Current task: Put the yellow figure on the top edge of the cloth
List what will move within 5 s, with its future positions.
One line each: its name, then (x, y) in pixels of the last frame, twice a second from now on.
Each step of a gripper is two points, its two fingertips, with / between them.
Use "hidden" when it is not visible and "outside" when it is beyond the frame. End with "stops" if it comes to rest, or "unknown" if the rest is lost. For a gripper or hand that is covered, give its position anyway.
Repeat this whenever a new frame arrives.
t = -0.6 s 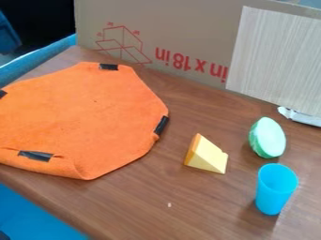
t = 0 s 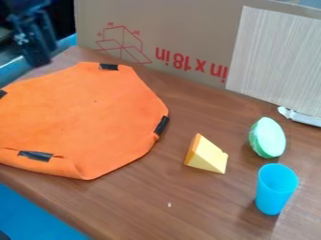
yellow cheese wedge: (205, 156) (205, 156) (205, 156) (205, 156) (205, 156) (205, 156) (205, 156) (205, 156) (205, 156) (198, 147) (174, 130)
black robot gripper: (42, 64)/(52, 49) (85, 94)/(98, 76) (127, 125)/(144, 103) (159, 137)/(171, 112) (174, 140)/(182, 117) (183, 145)/(189, 121) (188, 150)/(195, 127) (191, 157)/(197, 135) (193, 166)/(197, 146) (188, 157)/(190, 138) (163, 141)/(166, 121)

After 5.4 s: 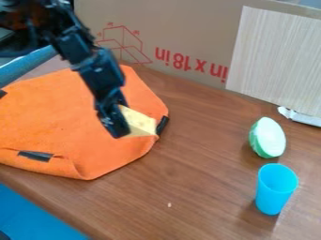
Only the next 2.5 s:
yellow cheese wedge: (132, 123) (92, 91) (65, 85) (58, 78) (67, 75) (77, 73)
black robot gripper: (122, 134)/(125, 114) (84, 101)/(86, 82) (57, 95)/(60, 77) (51, 87)/(54, 70) (59, 84)/(63, 68) (68, 80)/(73, 65)

